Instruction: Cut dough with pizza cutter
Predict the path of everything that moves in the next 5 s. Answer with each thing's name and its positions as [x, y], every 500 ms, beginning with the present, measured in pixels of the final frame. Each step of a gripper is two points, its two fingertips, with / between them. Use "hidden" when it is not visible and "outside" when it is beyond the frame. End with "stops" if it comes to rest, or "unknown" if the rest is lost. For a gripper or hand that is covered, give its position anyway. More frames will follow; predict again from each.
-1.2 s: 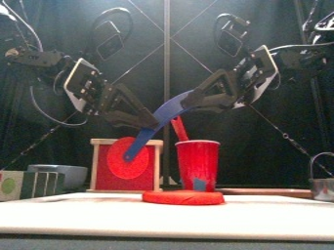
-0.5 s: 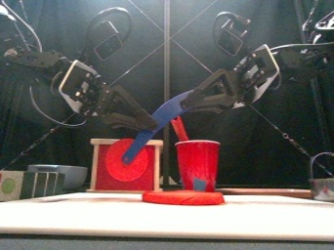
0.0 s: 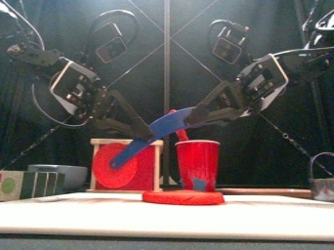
pizza cutter with blue handle and red wheel: [145, 145] [140, 150] [142, 153] [146, 160] [147, 161] [148, 163] [151, 165] [159, 166] [173, 167] [186, 168] [200, 168]
left gripper: [153, 138]/[151, 139] [152, 143]/[149, 144] [153, 148]/[150, 149] [154, 156]/[151, 156] [155, 157]/[152, 157] [156, 158]/[154, 159] [160, 161]/[157, 161] [167, 162]/[164, 162] [181, 163]/[178, 163] [195, 164]/[191, 165] [209, 165]/[205, 166]
right gripper: [185, 123]/[187, 125] [193, 140]/[195, 142] [197, 156]/[199, 158] [199, 158]/[201, 160] [199, 158]/[201, 161] [200, 160]/[202, 162] [205, 165]/[206, 167] [213, 168]/[213, 170] [228, 169]/[226, 171] [242, 171]/[239, 173] [258, 173]/[253, 175]

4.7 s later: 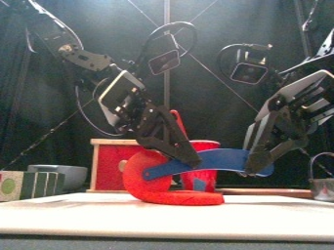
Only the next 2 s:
pizza cutter with blue handle and red wheel: [190, 168] [206, 169] [222, 168] [238, 167] [247, 167]
left gripper: [200, 164]/[196, 165] [215, 166]/[211, 166] [231, 166]/[227, 166] [247, 165]/[242, 165] [255, 165]/[249, 165]
right gripper: [247, 172]/[244, 174] [264, 174]/[259, 176] [281, 173]/[274, 175] [297, 170]/[289, 172] [305, 170]/[297, 172]

